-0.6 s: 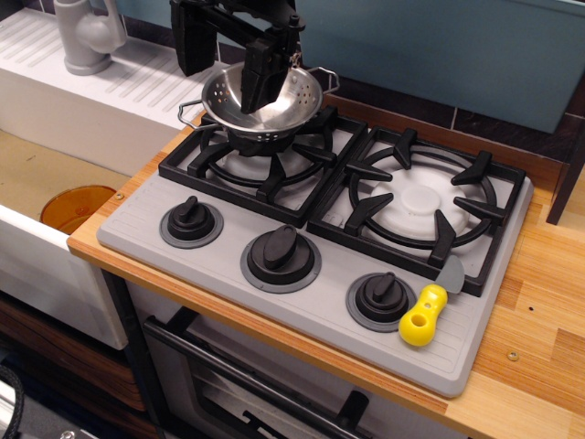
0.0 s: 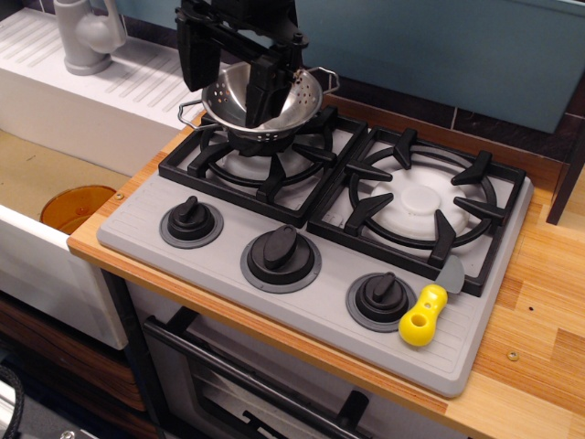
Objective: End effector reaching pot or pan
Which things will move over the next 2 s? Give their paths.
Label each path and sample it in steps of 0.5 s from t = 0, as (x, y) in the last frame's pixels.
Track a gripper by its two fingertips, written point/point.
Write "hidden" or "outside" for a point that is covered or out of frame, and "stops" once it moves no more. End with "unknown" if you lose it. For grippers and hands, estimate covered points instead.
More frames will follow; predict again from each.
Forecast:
black robot gripper: (201, 87)/(260, 123) (224, 74)/(282, 109) (258, 66)/(314, 100) (283, 89)/(335, 124) (284, 115)/(335, 150)

